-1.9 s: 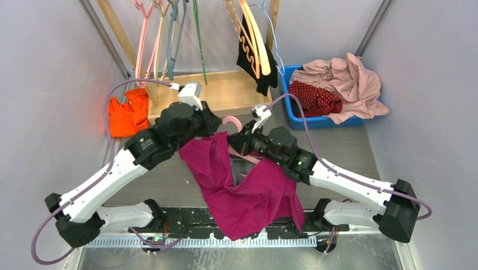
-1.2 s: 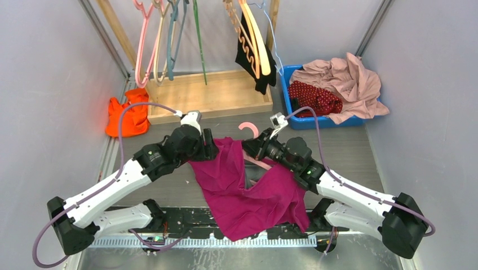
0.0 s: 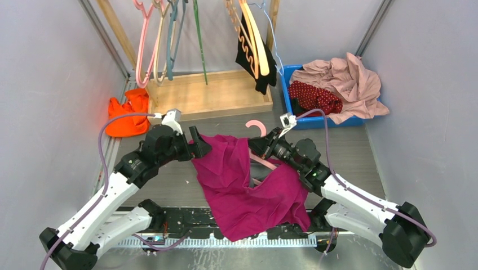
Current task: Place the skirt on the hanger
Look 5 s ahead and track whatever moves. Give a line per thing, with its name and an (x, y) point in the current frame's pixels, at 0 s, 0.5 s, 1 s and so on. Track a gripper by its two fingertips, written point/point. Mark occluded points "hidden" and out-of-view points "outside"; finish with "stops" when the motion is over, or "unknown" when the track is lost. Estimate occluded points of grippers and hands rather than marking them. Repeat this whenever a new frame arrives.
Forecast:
magenta pleated skirt: (249, 189) (249, 189) (249, 189) (249, 189) (249, 189) (245, 187) (243, 186) (241, 182) (240, 173) (236, 170) (233, 170)
pink skirt hanger: (252, 151) (252, 151) (252, 151) (252, 151) (252, 150) (252, 149) (250, 148) (244, 141) (237, 128) stops
robot's left gripper: (193, 149)/(211, 146) (212, 153)/(230, 159) (210, 146)/(224, 151) (216, 147)/(227, 151) (212, 140)/(212, 140) (182, 137)/(182, 137) (181, 139)/(187, 139) (200, 140)/(208, 141) (217, 154)/(223, 156) (214, 156)/(218, 157) (224, 142)/(227, 143)
robot's right gripper: (245, 140)/(246, 140) (244, 140)/(245, 140) (244, 140)/(245, 140) (244, 140)/(245, 140) (245, 139)/(246, 139) (246, 138)/(247, 138) (245, 140)/(246, 139) (238, 130)/(238, 130) (230, 118)/(231, 118) (229, 117)/(229, 117) (218, 125)/(219, 125)

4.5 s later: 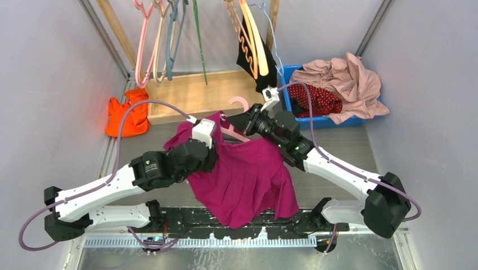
magenta pleated skirt: (235, 170) (232, 170) (230, 171) (232, 171) (245, 171) (253, 168) (253, 158) (252, 145) (241, 125) (223, 103) (226, 75)
pink skirt hanger: (235, 128) (235, 129) (235, 130) (238, 130) (247, 130) (252, 125) (249, 112) (245, 96) (237, 72) (224, 49) (227, 27)
robot's left gripper: (215, 154)/(218, 155) (225, 141)/(227, 142) (228, 142)/(231, 143) (214, 164)/(218, 165) (183, 155)/(193, 157) (174, 154)/(183, 156) (166, 155)/(175, 156) (172, 157)/(181, 159) (180, 163)/(188, 166) stops
robot's right gripper: (227, 118)/(228, 118) (218, 125)/(219, 125) (220, 120)/(221, 120) (228, 125)/(229, 125) (246, 136)/(247, 136) (244, 99)/(245, 99) (233, 87)/(235, 87) (245, 86)/(247, 86) (230, 65)/(232, 65) (214, 37)/(216, 37) (221, 17)/(222, 17)

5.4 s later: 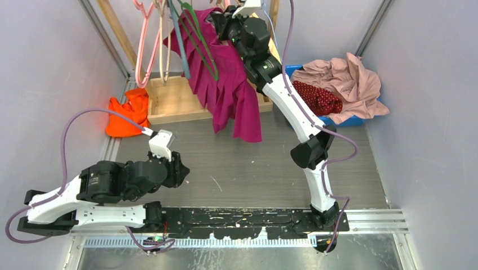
magenta pleated skirt: (220, 70) (220, 60) (219, 55) (215, 54) (213, 52) (212, 51) (215, 52) (219, 52) (224, 51) stops
pink skirt hanger: (220, 24) (220, 15) (221, 13) (220, 13) (219, 13) (219, 12) (221, 12) (225, 11) (230, 9) (235, 9) (235, 9)
robot's left gripper: (182, 167)/(190, 169) (187, 169)/(194, 172) (189, 170)/(196, 173) (190, 171)/(197, 173) (191, 171)/(197, 173) (191, 172)/(198, 174) (196, 174)/(201, 176) (204, 148)/(213, 148) (212, 118)/(214, 118) (204, 104)/(207, 104) (212, 102)/(214, 102)
robot's right gripper: (212, 15)/(214, 15) (215, 1)/(217, 1) outside outside outside outside outside outside outside stops

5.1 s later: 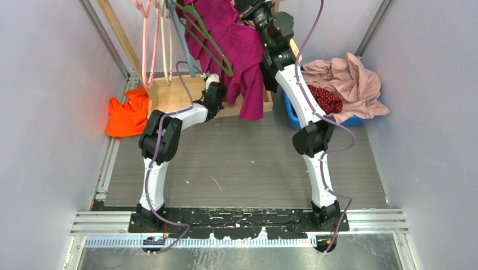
magenta pleated skirt: (227, 51) (228, 52) (228, 54) (224, 60) (222, 65) (226, 65) (230, 64) (235, 65) (241, 69) (248, 73) (251, 74)
pink skirt hanger: (235, 9) (236, 11) (235, 14) (227, 20) (222, 26) (226, 25) (229, 24) (236, 24) (246, 25) (256, 26) (261, 28)
robot's left gripper: (213, 103)/(215, 102) (215, 104)/(216, 104) (219, 108)/(220, 108) (218, 125)/(220, 125) (215, 115)/(218, 115) (211, 106)/(216, 105) (213, 102)/(217, 101) (217, 104)/(218, 104) stops
robot's right gripper: outside outside outside (210, 7)/(211, 7) (211, 15)/(212, 15) (218, 11)/(219, 11) (222, 10)/(224, 10) (223, 9)/(224, 9) (224, 11)/(226, 11) (244, 7)/(245, 7) (251, 8)/(253, 8)

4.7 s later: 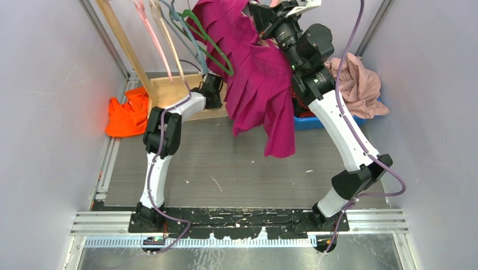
magenta pleated skirt: (251, 75) (252, 73) (248, 74) (239, 74) (232, 74) stops
pink skirt hanger: (261, 27) (261, 29) (256, 29) (242, 28) (230, 29) stops
wooden clothes rack: (198, 57) (197, 58) (197, 62) (198, 68) stops
robot's left gripper: (215, 106)/(218, 106) (216, 110)/(218, 109) (218, 116)/(221, 116) (220, 123)/(228, 122) (214, 126)/(224, 125) (207, 143)/(218, 142) (202, 153)/(213, 152) (196, 156)/(208, 155) (183, 158)/(204, 154) (179, 161)/(201, 157) (179, 164)/(200, 160)
robot's right gripper: (251, 5)/(253, 5) (251, 9)/(252, 8) (250, 10)/(251, 9) (224, 9)/(226, 9) (215, 13)/(216, 13) (217, 18)/(219, 17) (218, 20)/(228, 19) (238, 8)/(251, 6) (267, 59)/(281, 57) (331, 64)/(349, 72) (328, 91)/(339, 99)

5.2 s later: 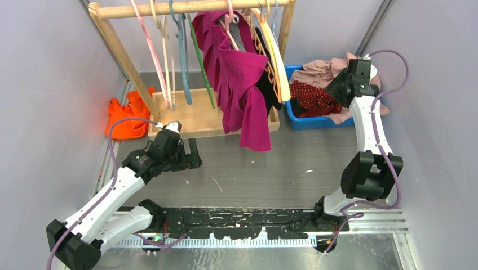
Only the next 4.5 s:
red polka-dot garment: (314, 99) (314, 99) (314, 99) (314, 99) (314, 99) (314, 99) (315, 99) (322, 94) (319, 119) (307, 138)
robot's right gripper: (327, 91)/(337, 100) (323, 104)/(332, 112) (322, 106)/(332, 113) (325, 108)/(327, 110) (327, 97)/(333, 101) (323, 108)/(331, 114) (328, 107)/(329, 107) (341, 77)/(342, 78) (340, 96)/(341, 97) (317, 123)/(318, 123)

